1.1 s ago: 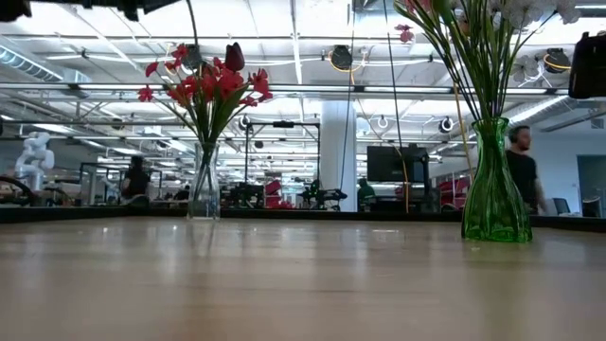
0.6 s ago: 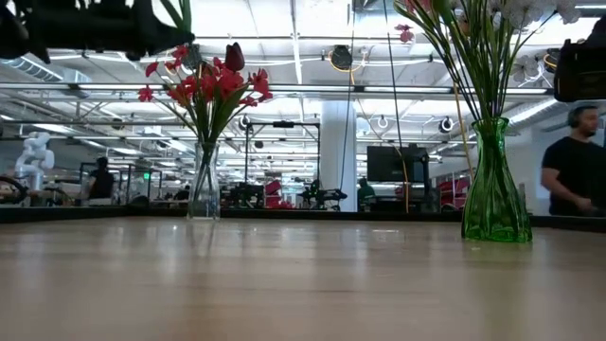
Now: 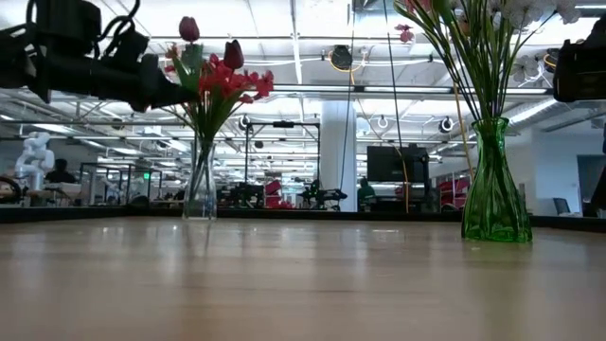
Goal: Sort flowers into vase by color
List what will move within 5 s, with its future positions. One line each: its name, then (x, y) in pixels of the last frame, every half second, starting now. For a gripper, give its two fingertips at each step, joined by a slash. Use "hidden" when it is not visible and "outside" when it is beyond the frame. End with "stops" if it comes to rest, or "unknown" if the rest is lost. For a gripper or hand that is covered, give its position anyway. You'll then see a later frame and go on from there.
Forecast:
dark red tulip with green stem: (194, 100) (196, 109) (195, 113) (193, 111) (193, 111) (192, 110) (195, 110) stops
robot's left gripper: (197, 93)/(197, 93) (199, 113)/(200, 113) (199, 107)/(203, 105) (197, 84)/(200, 76) (187, 79)/(190, 72) (170, 87)/(169, 79) (163, 75)/(153, 64) (149, 46)/(132, 32) (147, 67)/(130, 54) stops
robot's right gripper: (597, 206)/(597, 206) (597, 206)/(597, 206) outside outside outside outside outside outside outside outside (576, 174)/(576, 174)

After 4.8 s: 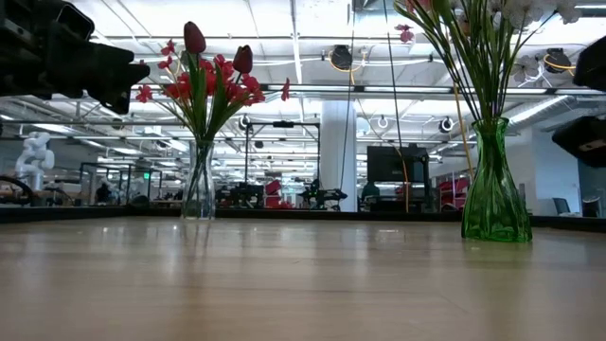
robot's right gripper: outside (546, 150)/(546, 150) (500, 129)/(500, 129) (489, 112)/(489, 112) (480, 82)/(480, 82) (487, 79)/(487, 79) stops

